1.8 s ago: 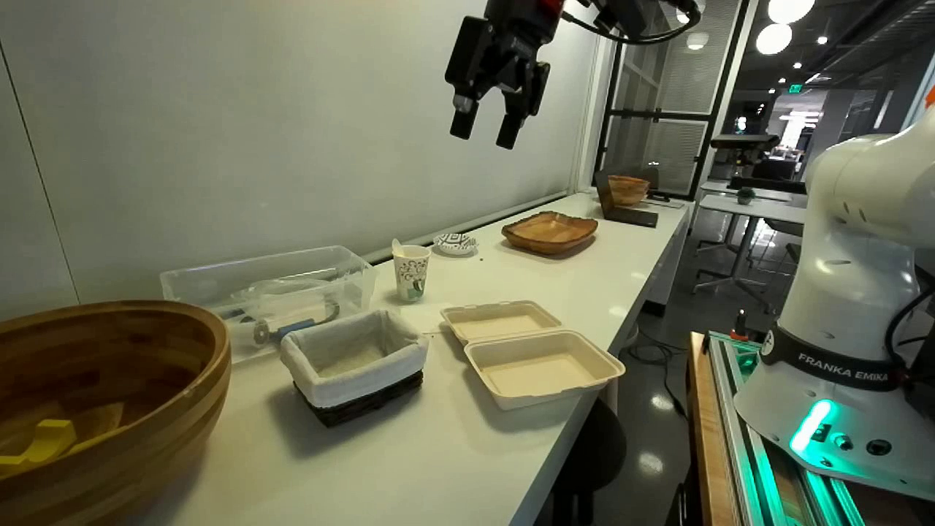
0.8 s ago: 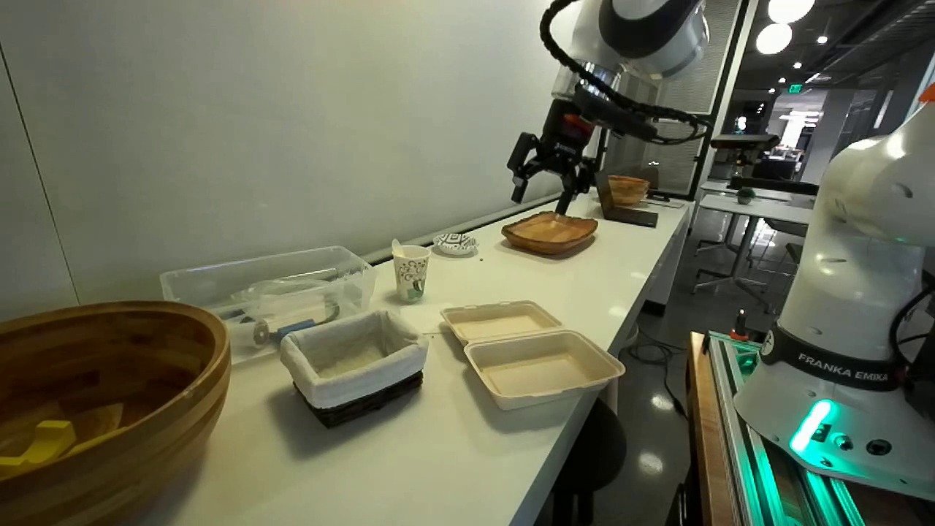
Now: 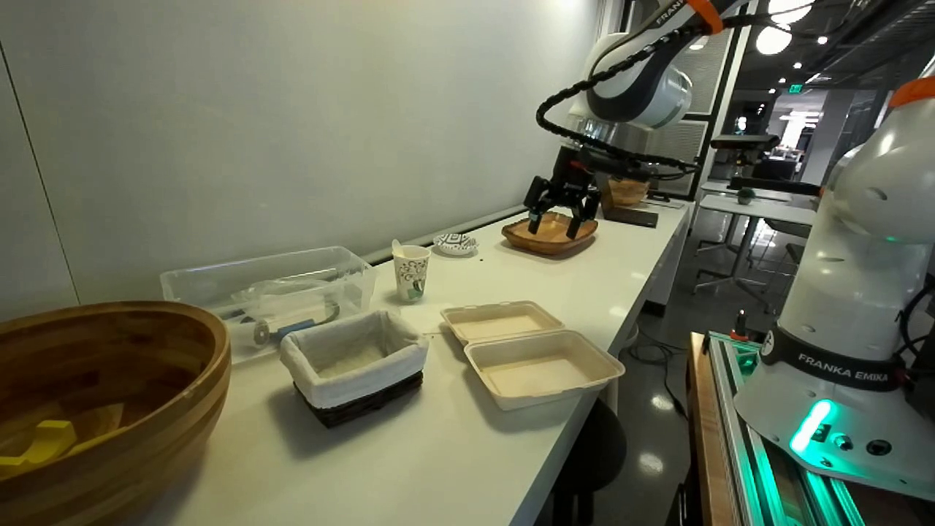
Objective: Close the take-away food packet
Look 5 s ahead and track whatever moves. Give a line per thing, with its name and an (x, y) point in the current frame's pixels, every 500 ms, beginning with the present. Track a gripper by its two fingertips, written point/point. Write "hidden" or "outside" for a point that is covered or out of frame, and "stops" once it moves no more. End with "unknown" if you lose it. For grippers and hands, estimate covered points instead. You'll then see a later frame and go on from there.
gripper: (568, 237)/(533, 233) (565, 260)/(532, 254) (572, 287)/(536, 277) (578, 295)/(540, 283) (587, 289)/(548, 275) (597, 273)/(562, 258) (580, 300)/(548, 287) (579, 303)/(547, 291) (571, 307)/(545, 299) (564, 311)/(553, 309) (565, 313)/(547, 309)

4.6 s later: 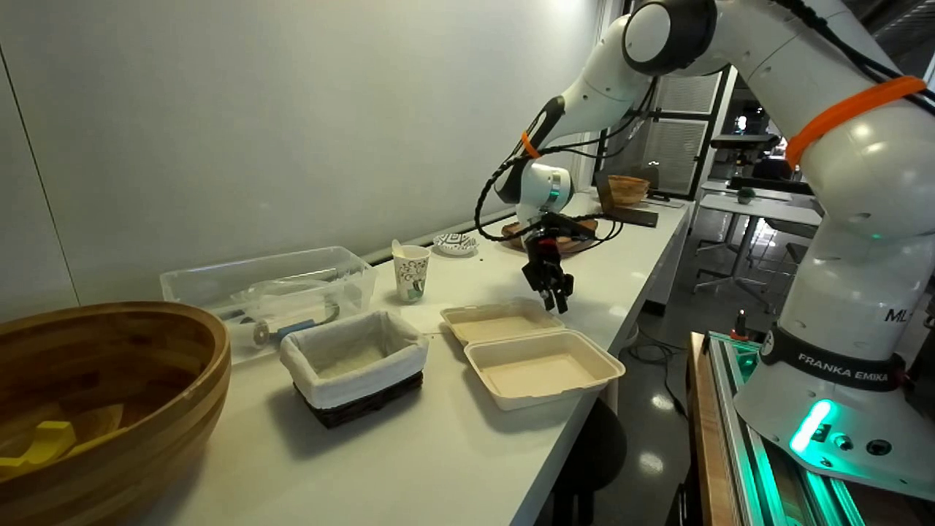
beige clamshell take-away container: (529, 354) (530, 354) (529, 347) (525, 332) (525, 309) (531, 276) (535, 263) (538, 262) (536, 263) (532, 264) (524, 254)
gripper: (565, 311)/(553, 308) (562, 314)/(545, 311) (550, 318)/(544, 317) (543, 305)/(542, 305) (550, 271)/(549, 271) (579, 244)/(578, 243) (587, 252)/(587, 252) (585, 258)/(585, 258) (574, 260)/(573, 260) (569, 259)/(568, 259) (555, 236)/(555, 236)

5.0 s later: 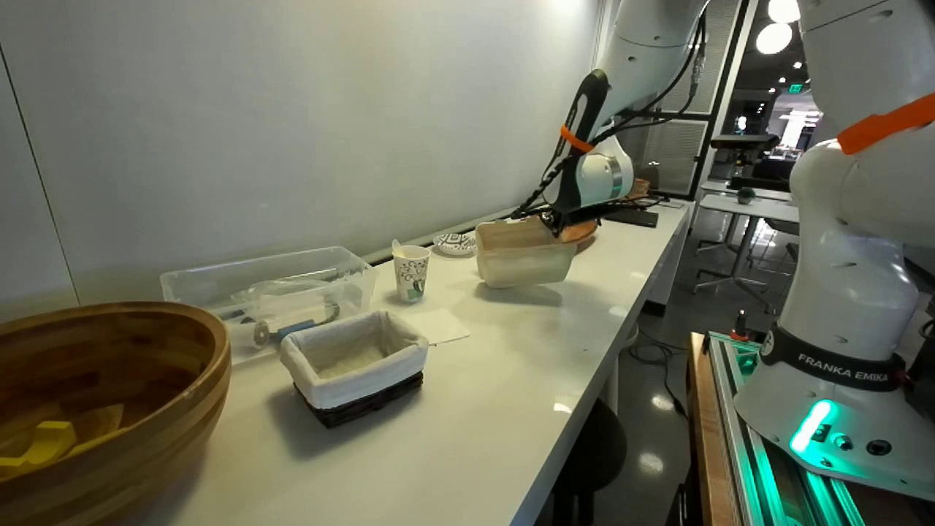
beige clamshell take-away container: (524, 254) (516, 257) (517, 250) (518, 251) (522, 254) (522, 253) (519, 254) (501, 260) (495, 263) stops
gripper: (555, 236)/(555, 236) (547, 228)/(547, 228) (548, 217)/(548, 218) (554, 236)/(553, 236) (561, 249)/(560, 249) (561, 234)/(560, 234) (557, 242)/(555, 243) (542, 239)/(529, 251) (529, 234)/(506, 257) (525, 242)/(501, 263) (518, 252)/(492, 269)

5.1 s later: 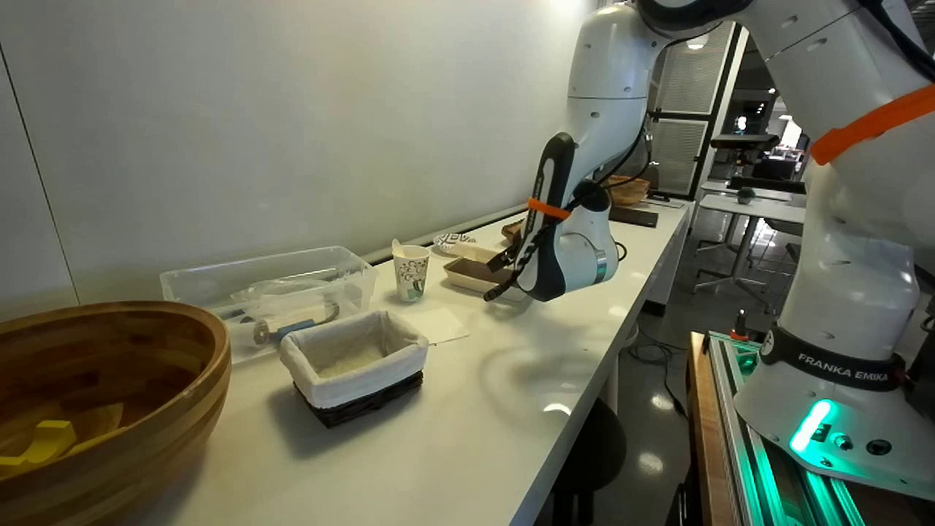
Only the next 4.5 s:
gripper: (517, 254)/(491, 270) (515, 266)/(488, 271) (514, 263)/(487, 262) (514, 247)/(486, 244) (534, 242)/(504, 246) (505, 244)/(477, 255) (499, 251)/(472, 263) (494, 232)/(466, 244) (517, 233)/(490, 244) (544, 235)/(519, 241)

